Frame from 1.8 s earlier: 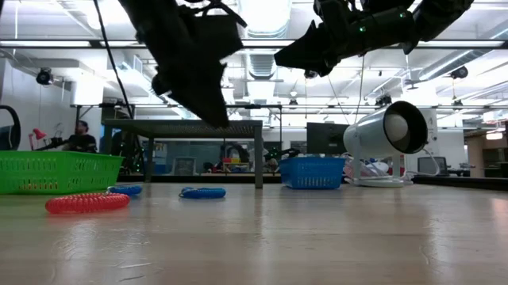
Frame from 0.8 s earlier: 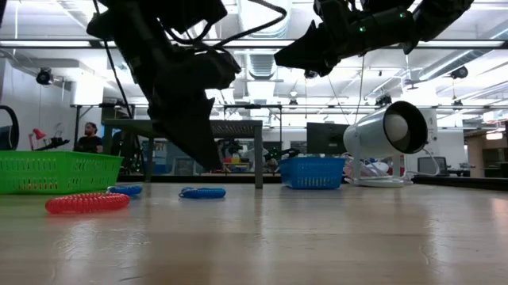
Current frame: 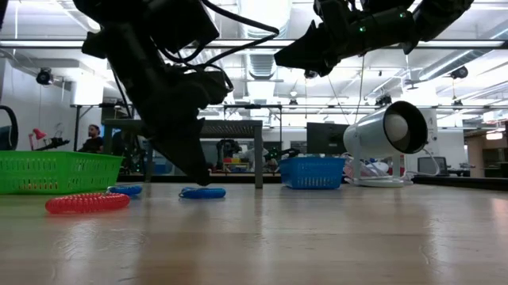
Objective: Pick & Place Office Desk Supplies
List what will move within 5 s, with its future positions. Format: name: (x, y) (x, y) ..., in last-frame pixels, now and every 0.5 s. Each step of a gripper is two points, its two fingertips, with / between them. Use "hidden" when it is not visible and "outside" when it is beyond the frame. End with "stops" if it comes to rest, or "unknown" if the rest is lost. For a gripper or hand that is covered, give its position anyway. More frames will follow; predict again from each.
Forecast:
robot's left gripper: (205, 182)/(208, 182) (203, 184)/(205, 185) (198, 195)/(200, 196) (199, 196)/(201, 196) (202, 189)/(204, 189) (214, 151)/(217, 147) (219, 151)/(227, 142) (216, 184)/(226, 181) (213, 197)/(223, 198) (211, 199)/(218, 200) (211, 200)/(215, 201)

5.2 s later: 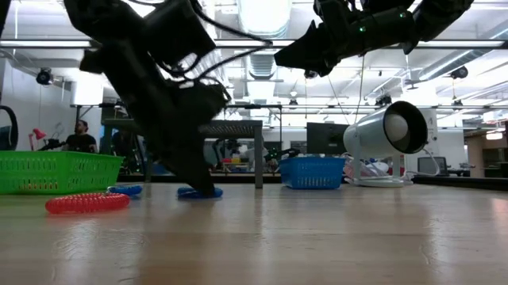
robot's left gripper: (210, 193)/(213, 193) (216, 153)/(219, 152) (194, 130)/(200, 126) (171, 146)/(189, 134) (163, 174)/(183, 167) (174, 172)/(196, 169) (170, 186)/(192, 186) (172, 190)/(191, 190) (178, 190)/(186, 190) (183, 190)/(184, 190) (184, 190)/(185, 190)

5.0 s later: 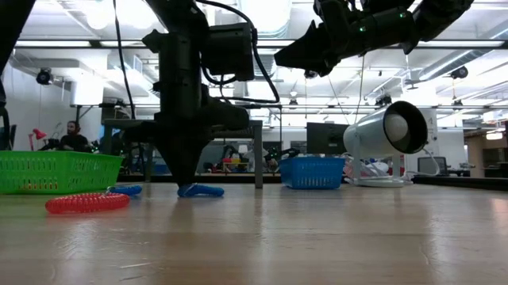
robot's left gripper: (185, 190)/(185, 190) (184, 190)/(190, 190) (181, 191)/(192, 190) (177, 191)/(188, 190) (176, 194)/(195, 192) (171, 201)/(191, 198) (173, 201)/(186, 200) (173, 202)/(187, 200) (171, 202)/(184, 200) (175, 196)/(187, 194) (176, 192)/(189, 190)

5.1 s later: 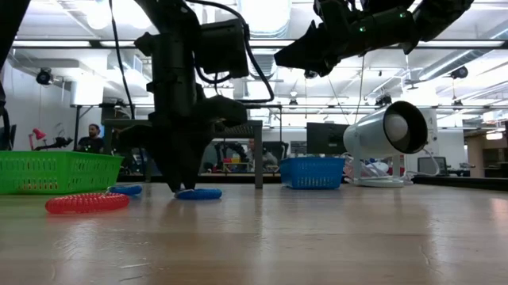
blue coiled wrist keychain: (198, 194) (198, 194) (197, 194) (197, 194) (196, 193) (193, 192) (190, 191) (196, 173) (176, 155) (145, 138) (115, 122)
robot's left gripper: (177, 191)/(189, 190) (177, 195)/(190, 193) (172, 205)/(185, 203) (175, 205)/(189, 203) (177, 205)/(183, 204) (178, 200)/(184, 199) (175, 191)/(181, 190) (182, 173)/(188, 171) (197, 136)/(202, 134) (177, 97)/(181, 95) (115, 107)/(120, 105)

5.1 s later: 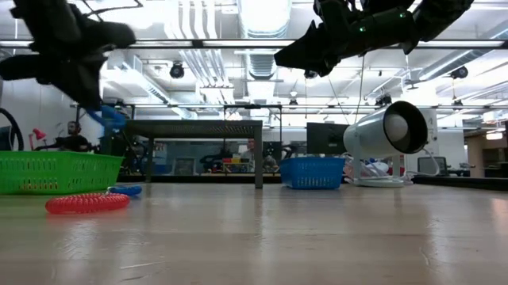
blue coiled wrist keychain: (106, 117) (61, 126) (63, 144) (64, 163) (65, 180) (65, 183) stops
robot's left gripper: (98, 112)/(103, 110) (51, 118)/(57, 118) (51, 141)/(57, 141) (67, 164)/(73, 164) (59, 177)/(66, 177) (60, 177)/(75, 177) (50, 176)/(71, 177) (65, 156)/(85, 156) (112, 127)/(127, 124) (139, 113)/(144, 108) (121, 158)/(110, 157)

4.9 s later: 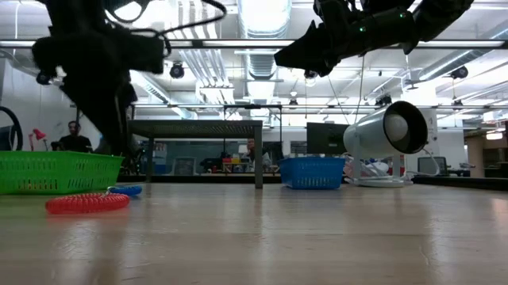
robot's left gripper: (127, 146)/(120, 143) (123, 161)/(107, 162) (128, 169)/(107, 174) (125, 186)/(104, 192) (127, 192)/(109, 199) (129, 193)/(114, 198) (130, 193)/(118, 197) (131, 192)/(120, 197) (140, 173)/(130, 177) (137, 168)/(130, 170) (147, 146)/(150, 146)

